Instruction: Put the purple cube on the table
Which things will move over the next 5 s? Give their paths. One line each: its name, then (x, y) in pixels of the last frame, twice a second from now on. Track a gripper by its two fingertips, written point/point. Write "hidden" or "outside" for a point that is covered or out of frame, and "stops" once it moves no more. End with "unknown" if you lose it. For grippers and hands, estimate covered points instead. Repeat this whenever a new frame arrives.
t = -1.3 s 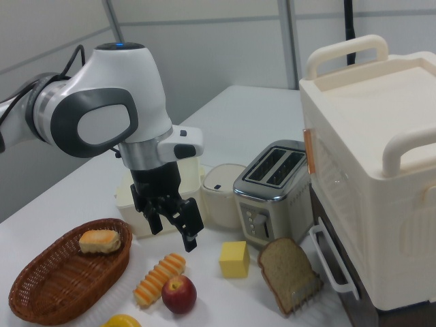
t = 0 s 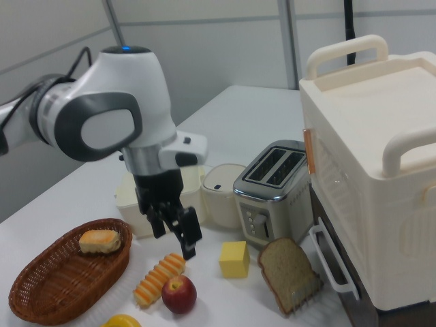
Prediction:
gripper: (189, 255)/(162, 236) outside/(232, 292) outside outside outside outside outside outside outside (246, 311)/(234, 292) (234, 303)/(223, 286)

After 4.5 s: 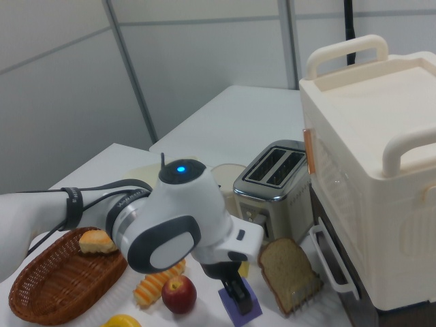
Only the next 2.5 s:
gripper: (247, 313)/(235, 293) (235, 303)/(223, 286) (239, 303)/(220, 277) (242, 293)/(223, 268) (200, 245)/(175, 230) (180, 225)/(153, 212)

